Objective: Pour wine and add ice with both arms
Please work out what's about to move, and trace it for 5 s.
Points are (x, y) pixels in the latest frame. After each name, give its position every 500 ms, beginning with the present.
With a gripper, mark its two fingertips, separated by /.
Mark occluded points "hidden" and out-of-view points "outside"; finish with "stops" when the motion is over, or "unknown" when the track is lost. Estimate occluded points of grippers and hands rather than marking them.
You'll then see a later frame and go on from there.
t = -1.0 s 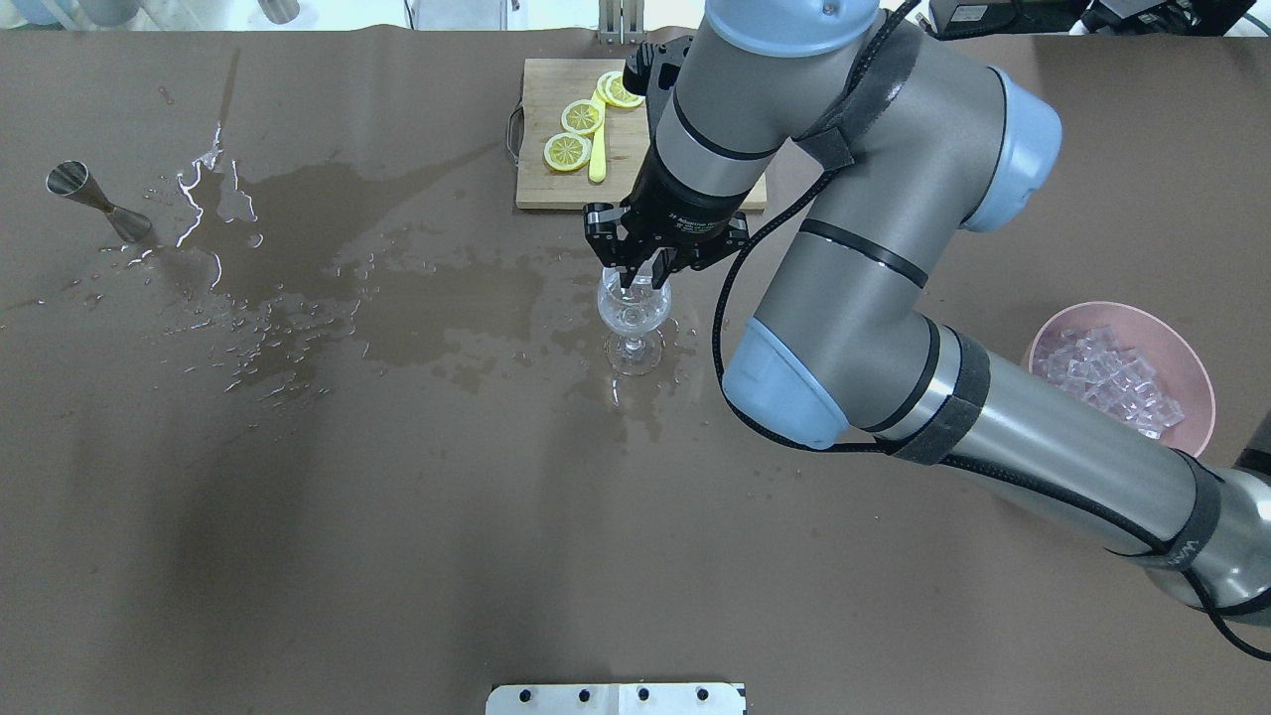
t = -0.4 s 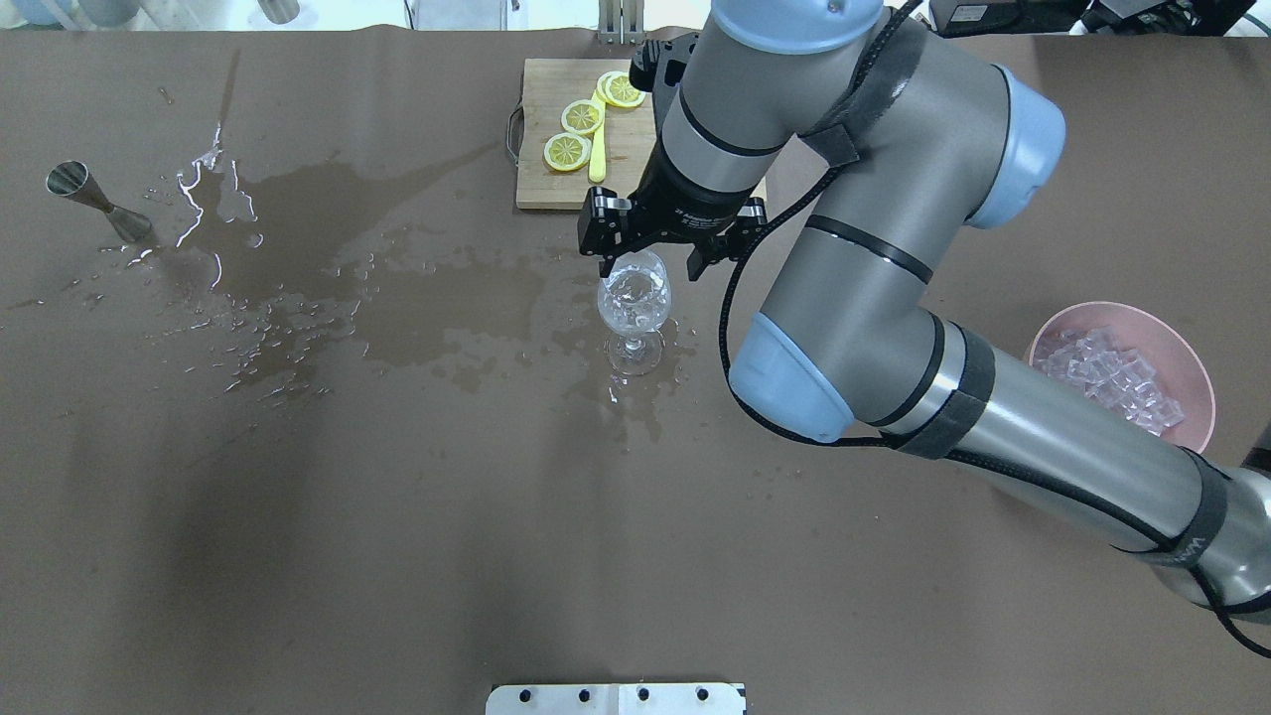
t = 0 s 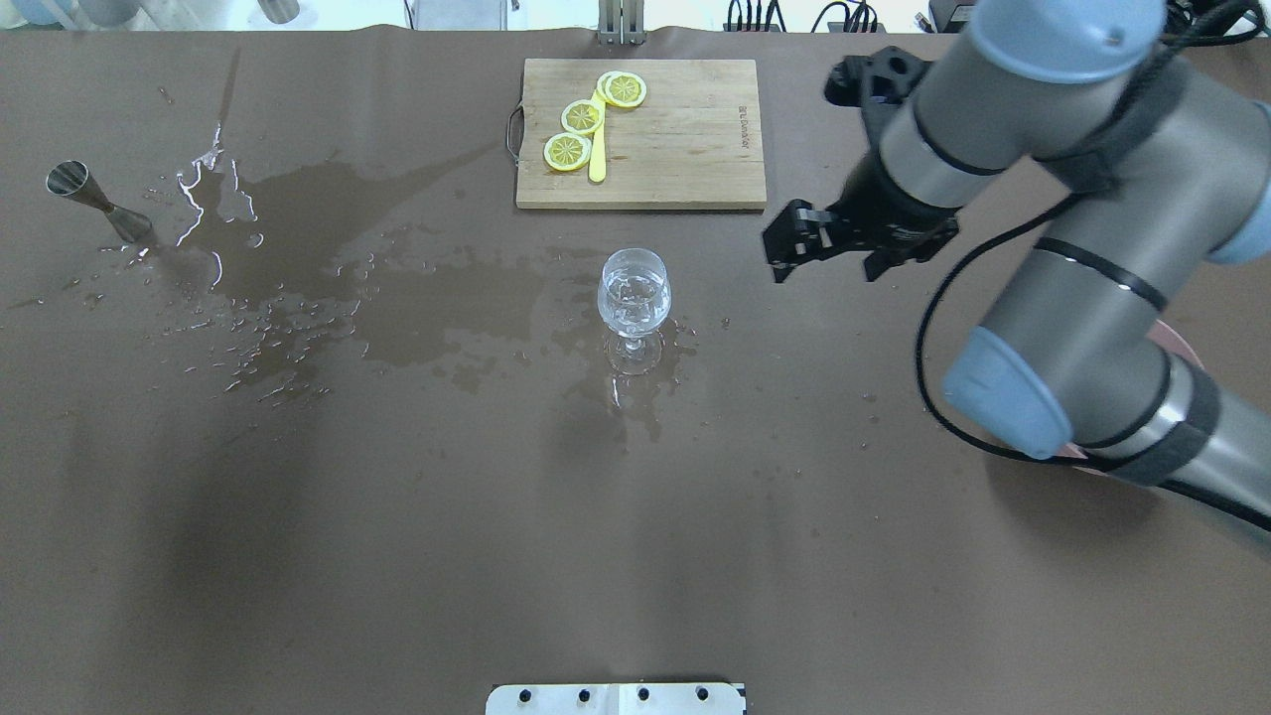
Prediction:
robot's right gripper: (770, 272)/(852, 270) (1066, 277)/(1144, 262) outside outside outside stops

